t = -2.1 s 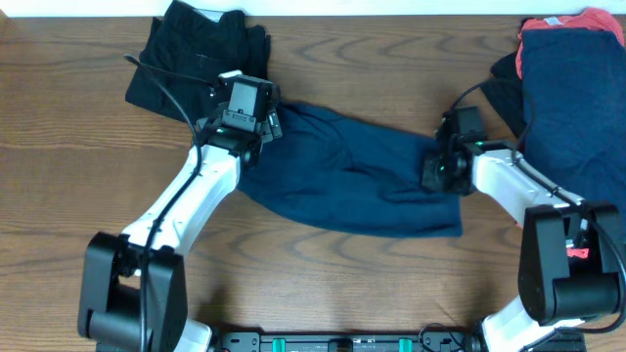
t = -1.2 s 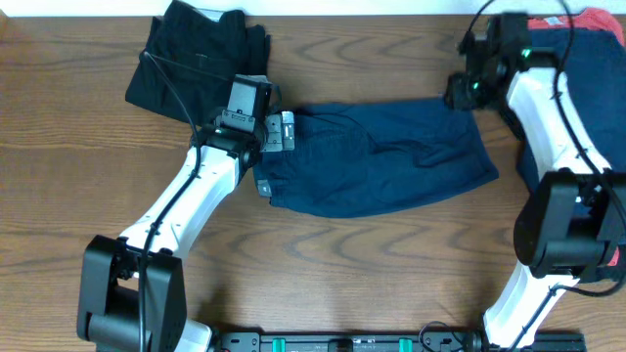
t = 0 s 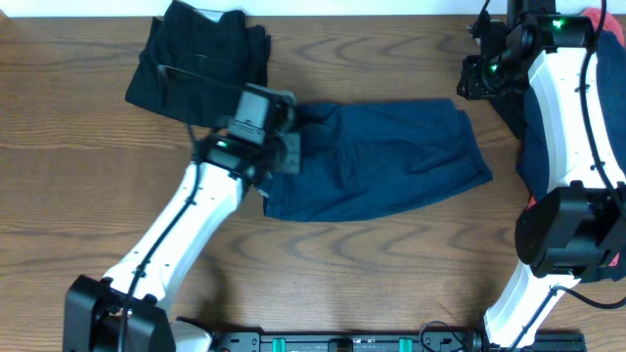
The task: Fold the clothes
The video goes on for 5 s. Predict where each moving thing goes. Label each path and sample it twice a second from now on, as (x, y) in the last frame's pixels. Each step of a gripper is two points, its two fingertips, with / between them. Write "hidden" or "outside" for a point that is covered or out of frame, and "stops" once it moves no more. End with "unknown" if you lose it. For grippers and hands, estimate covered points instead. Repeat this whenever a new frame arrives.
navy blue shorts: (372, 158) (366, 167) (364, 171) (364, 172) (364, 173) (369, 175) (379, 177) (381, 168) (375, 159) (370, 152) (370, 150)
robot's left gripper: (301, 147)/(302, 147) (333, 232)/(334, 232) (330, 234)/(331, 234) (334, 226)/(335, 226) (333, 225)/(334, 225) (307, 198)/(308, 198) (293, 186)/(294, 186) (283, 162)/(284, 162) (262, 113)/(263, 113) (253, 115)/(260, 113) (222, 133)/(266, 124)
robot's right gripper: (459, 90)/(472, 90) (454, 98)/(469, 97) (430, 106)/(453, 106) (424, 101)/(449, 100) (423, 108)/(437, 108) (448, 99)/(448, 99) (511, 124)/(511, 124) (510, 108)/(510, 108) (496, 89)/(496, 89) (482, 85)/(482, 85) (465, 91)/(492, 93)

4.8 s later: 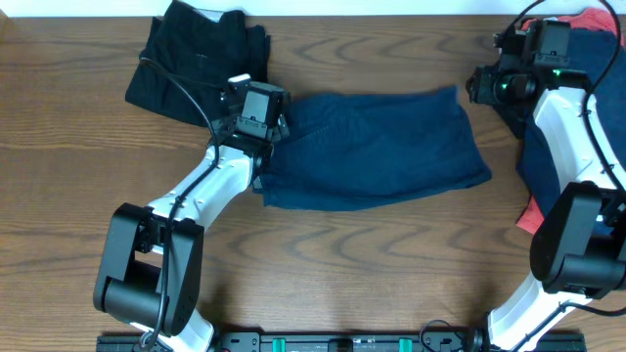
navy blue shorts: (370, 150) (370, 150) (370, 150) (370, 150) (365, 153) (351, 154) (344, 150) (353, 140) (370, 131) (379, 129) (379, 130)
robot's left gripper: (226, 122)/(269, 111) (211, 166)/(254, 155) (238, 168)/(278, 164) (254, 166)/(289, 163) (273, 176)/(275, 176) (255, 163)/(256, 163) (253, 160)/(255, 160) (294, 131)/(295, 131) (377, 118)/(379, 119) (414, 140)/(415, 140) (403, 126)/(444, 135)
robot's right gripper: (467, 85)/(491, 87) (464, 110)/(493, 114) (465, 113)/(493, 116) (466, 110)/(493, 113) (456, 97)/(480, 98) (424, 106)/(426, 106) (414, 131)/(414, 131) (412, 139)/(412, 139) (402, 137)/(402, 137) (401, 137)/(401, 137) (394, 134)/(402, 137)

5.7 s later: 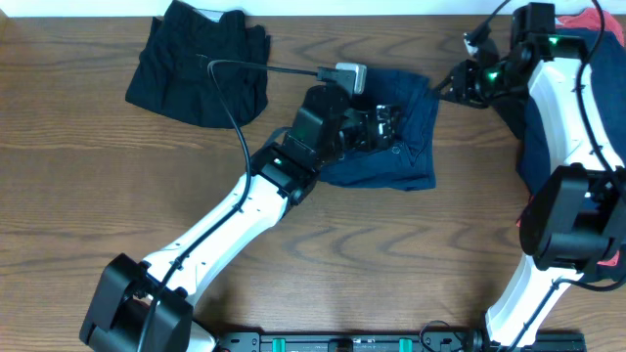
navy blue shorts: (378, 130) (376, 130) (377, 134) (385, 138) (385, 138) (385, 138) (373, 130) (347, 119) (339, 117) (338, 116) (336, 107)
robot's left gripper: (361, 101)/(406, 112) (314, 115)/(360, 118) (275, 115)/(320, 110) (270, 124)/(315, 118) (285, 120)/(328, 119) (343, 146)/(382, 158) (317, 133)/(356, 146) (260, 80)/(301, 98) (327, 96)/(364, 127) (352, 131)/(374, 170) (349, 132)/(369, 169)
robot's right gripper: (431, 94)/(441, 97) (388, 139)/(405, 138) (403, 164)/(404, 164) (407, 157)/(418, 158) (426, 115)/(454, 121) (470, 110)/(499, 122) (462, 114)/(492, 126) stops

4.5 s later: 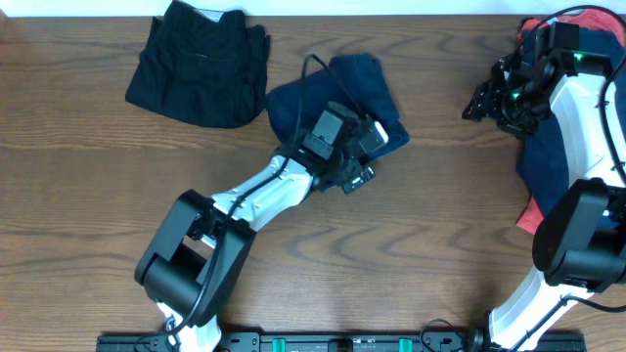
navy blue shorts: (338, 116) (336, 107) (335, 98) (335, 88) (328, 84) (293, 55) (251, 29) (213, 16) (197, 10) (199, 21) (206, 38)
robot's left gripper: (352, 131)/(374, 170) (349, 132)/(369, 169) (349, 126)/(350, 127) (343, 93)/(345, 94) (334, 83)/(335, 85) (296, 34)/(297, 36) (244, 1)/(244, 3) outside outside outside (166, 26)/(173, 37)
robot's right gripper: (464, 115)/(496, 126) (464, 114)/(496, 125) (465, 113)/(496, 124) (465, 112)/(496, 123) (465, 111)/(495, 122) (465, 110)/(495, 121) (465, 109)/(495, 120) (452, 102)/(483, 110) (447, 96)/(477, 104) stops

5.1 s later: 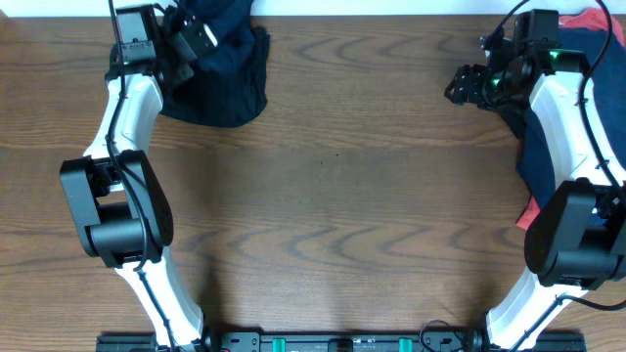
navy blue shorts: (207, 41) (209, 54) (211, 67) stops
robot's left gripper: (167, 41)/(175, 52) (195, 96)/(208, 118) (201, 55)/(235, 68) (192, 10)/(237, 17) (216, 63)/(254, 67) outside/(225, 1) (160, 47)/(206, 49) (138, 58)/(183, 58) (125, 12)/(182, 13) (184, 26)/(237, 33) (186, 28)/(238, 35)
robot's right gripper: (447, 92)/(477, 99) (446, 91)/(476, 98) (446, 91)/(476, 99) (445, 92)/(475, 100) (445, 92)/(475, 99) (445, 88)/(476, 95) (445, 86)/(476, 93) (445, 81)/(476, 87) (440, 82)/(473, 86) (450, 66)/(502, 58) (460, 77)/(515, 69)

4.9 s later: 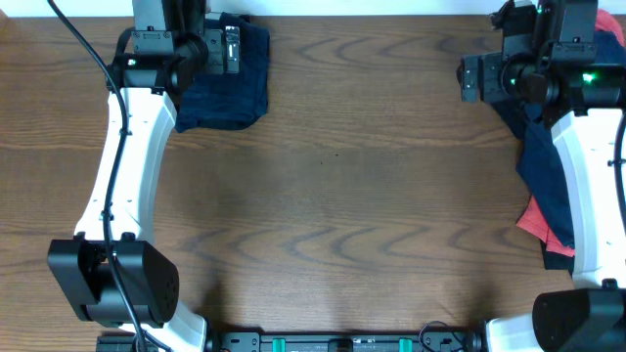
robot's left gripper: (186, 28)/(238, 35) (186, 28)/(239, 35) (184, 37)/(236, 44) (133, 69)/(202, 78) (153, 175)/(212, 178) (164, 201)/(218, 203) (155, 204)/(211, 203) stops
robot's right gripper: (459, 74)/(514, 66) (461, 79)/(516, 71) (461, 79)/(516, 71) (461, 79)/(517, 71) (462, 79)/(517, 71) (462, 79)/(517, 71) (462, 79)/(517, 71) (462, 79)/(517, 71) (462, 79)/(517, 71) (457, 81)/(512, 72) (477, 96)/(543, 85)

